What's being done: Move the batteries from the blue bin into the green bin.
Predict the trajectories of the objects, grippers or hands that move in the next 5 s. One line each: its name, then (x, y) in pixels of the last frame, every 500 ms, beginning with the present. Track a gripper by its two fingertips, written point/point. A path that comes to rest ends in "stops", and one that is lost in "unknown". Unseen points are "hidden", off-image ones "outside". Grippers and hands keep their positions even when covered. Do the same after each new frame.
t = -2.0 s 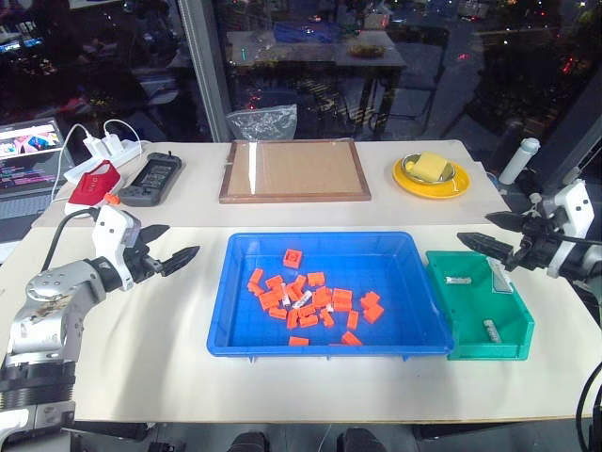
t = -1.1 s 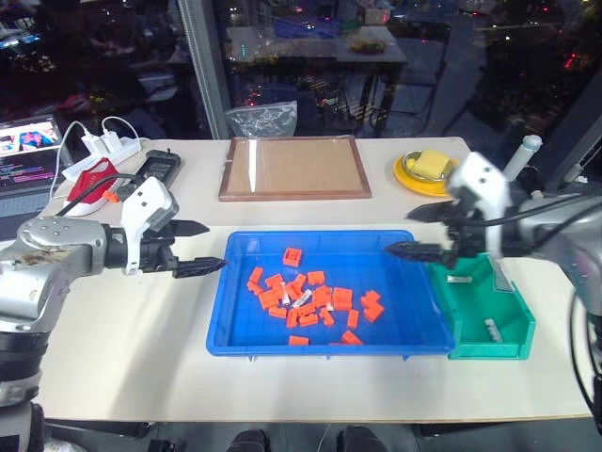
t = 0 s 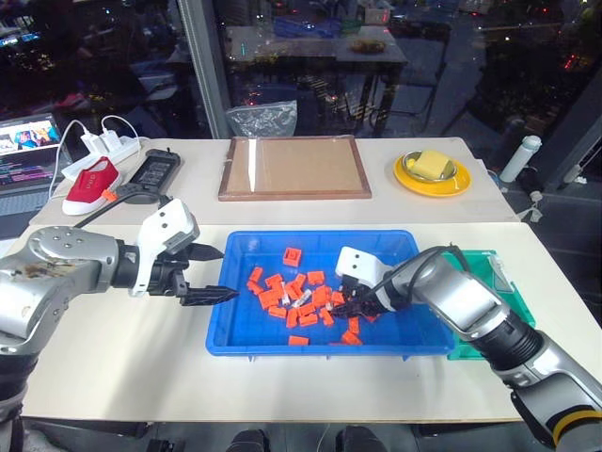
white battery: (328, 301) (328, 301) (328, 301) hidden hidden hidden (340, 301) (344, 304) (347, 303) (329, 303) (307, 292)
white battery: (302, 299) (302, 299) (302, 299) (302, 299) (301, 299) (301, 299) (300, 299) (300, 299) (300, 299) (295, 297) (266, 291)
white battery: (284, 294) (284, 294) (284, 294) (284, 294) (284, 294) (284, 294) (284, 294) (284, 294) (284, 294) (282, 292) (259, 292)
orange block: (340, 299) (381, 259) (372, 266) hidden hidden hidden hidden hidden hidden hidden hidden
orange block: (340, 303) (349, 285) (349, 285) hidden hidden hidden (348, 284) (348, 283) (350, 280) hidden hidden
orange block: (321, 298) (321, 298) (321, 298) (321, 298) (321, 299) (322, 300) (323, 300) (323, 300) (323, 300) (309, 299) (296, 285)
orange block: (268, 300) (268, 300) (268, 300) (268, 300) (268, 300) (268, 300) (268, 300) (268, 300) (268, 300) (265, 300) (243, 304)
orange block: (299, 282) (299, 282) (299, 282) (299, 282) (299, 282) (299, 282) (299, 282) (299, 282) (299, 282) (297, 280) (293, 270)
orange block: (293, 292) (293, 292) (293, 292) (293, 292) (293, 292) (293, 292) (293, 292) (293, 292) (293, 292) (289, 286) (286, 281)
left gripper: (224, 256)/(239, 294) (226, 258)/(241, 297) (229, 261)/(243, 299) (230, 263)/(245, 301) (233, 264)/(246, 303) (235, 265)/(248, 304) (238, 268)/(250, 307) (235, 266)/(247, 306) stops
right gripper: (339, 288)/(330, 312) (376, 252)/(368, 268) (371, 247)/(357, 270) (317, 268)/(304, 303) (328, 268)/(317, 299) (340, 268)/(330, 295) (349, 268)/(339, 302) (341, 287)/(333, 323) (344, 286)/(335, 315) (339, 294)/(332, 306) (340, 295)/(334, 301)

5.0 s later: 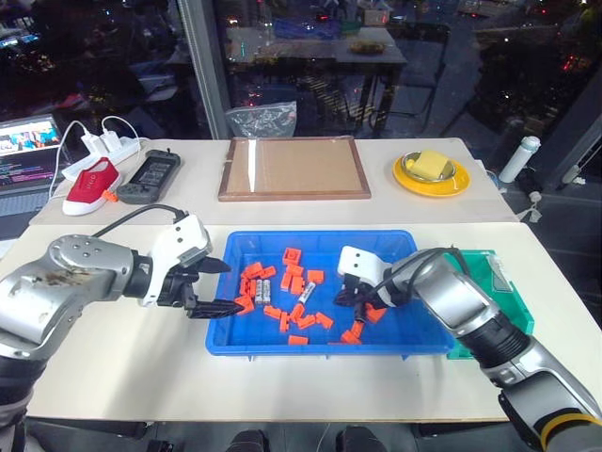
white battery: (307, 292) (307, 292) (306, 291) hidden hidden (328, 294) (327, 283) (431, 232) (468, 284) hidden hidden
left gripper: (231, 269)/(245, 308) (226, 273)/(239, 311) (218, 273)/(233, 312) (218, 274)/(232, 313) (219, 274)/(233, 313) (220, 275)/(234, 314) (229, 261)/(242, 300) (262, 243)/(270, 283) (276, 226)/(285, 266) (240, 245)/(250, 285) (199, 266)/(211, 305)
right gripper: (340, 295)/(334, 301) (315, 265)/(305, 293) (307, 274)/(295, 302) (308, 287)/(302, 298) (320, 280)/(312, 299) (328, 280)/(321, 307) (325, 279)/(321, 287) (429, 227)/(423, 237) (473, 279)/(467, 288) (395, 270)/(385, 296) (288, 258)/(279, 295)

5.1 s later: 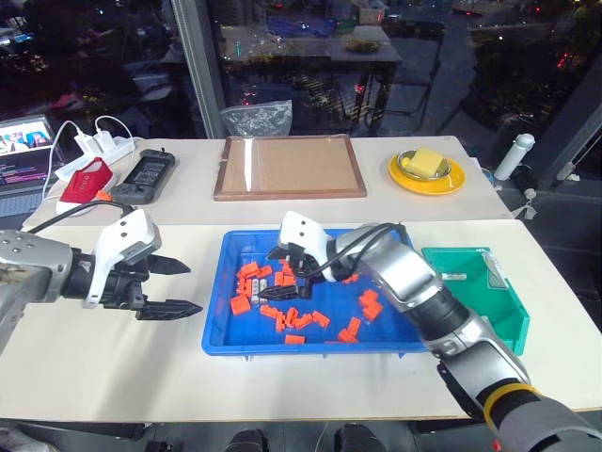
white battery: (266, 291) (262, 291) (258, 292) (272, 291) (297, 291) (316, 288) (314, 288) (316, 287) (336, 270) (396, 252) (456, 270)
white battery: (259, 292) (255, 292) (250, 292) (261, 288) (281, 280) (293, 276) stops
orange block: (290, 284) hidden hidden hidden hidden (313, 275) (312, 273) (307, 267) stops
orange block: (271, 312) (268, 312) (263, 312) (260, 316) (256, 326) (254, 331) stops
left gripper: (191, 270)/(203, 309) (189, 276)/(202, 315) (185, 281)/(200, 320) (187, 280)/(202, 320) (193, 277)/(206, 317) (198, 276)/(210, 316) (197, 277)/(210, 317) (196, 280)/(209, 319) (207, 272)/(219, 312) (233, 259)/(243, 300) (243, 258)/(252, 298)
right gripper: (266, 256)/(258, 295) (258, 263)/(249, 299) (251, 272)/(242, 306) (269, 277)/(262, 299) (302, 280)/(297, 292) (327, 282)/(322, 294) (320, 276)/(311, 309) (312, 277)/(306, 297) (334, 263)/(330, 273) (399, 247)/(393, 258) (461, 247)/(449, 264)

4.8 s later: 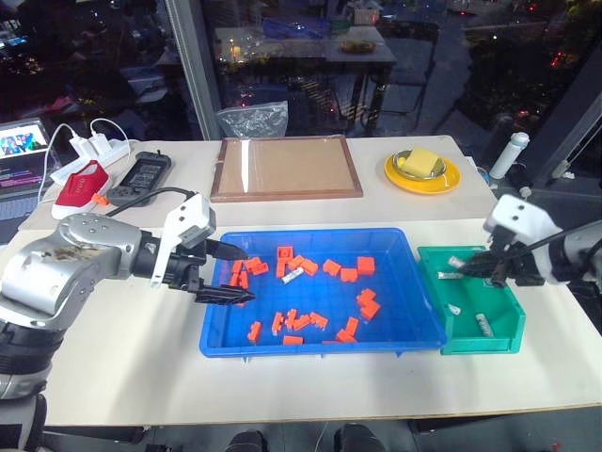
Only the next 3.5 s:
white battery: (460, 264) (450, 280) hidden hidden hidden hidden (450, 288) (450, 288)
white battery: (293, 276) (293, 276) (296, 275) (296, 275) (299, 273) (309, 269) hidden (457, 280)
orange block: (295, 264) (295, 264) (299, 263) (300, 263) (300, 261) (303, 256) (309, 252) (309, 252)
left gripper: (247, 256)/(256, 297) (236, 260)/(246, 299) (213, 261)/(228, 297) (200, 260)/(218, 294) (200, 261)/(219, 295) (203, 263)/(221, 297) (222, 254)/(236, 291) (254, 244)/(262, 280)
right gripper: (465, 260)/(458, 270) (455, 227)/(435, 254) (373, 236)/(361, 274) (309, 254)/(302, 292) (301, 258)/(294, 287) (306, 260)/(301, 277) (352, 242)/(348, 251) (454, 275)/(449, 282)

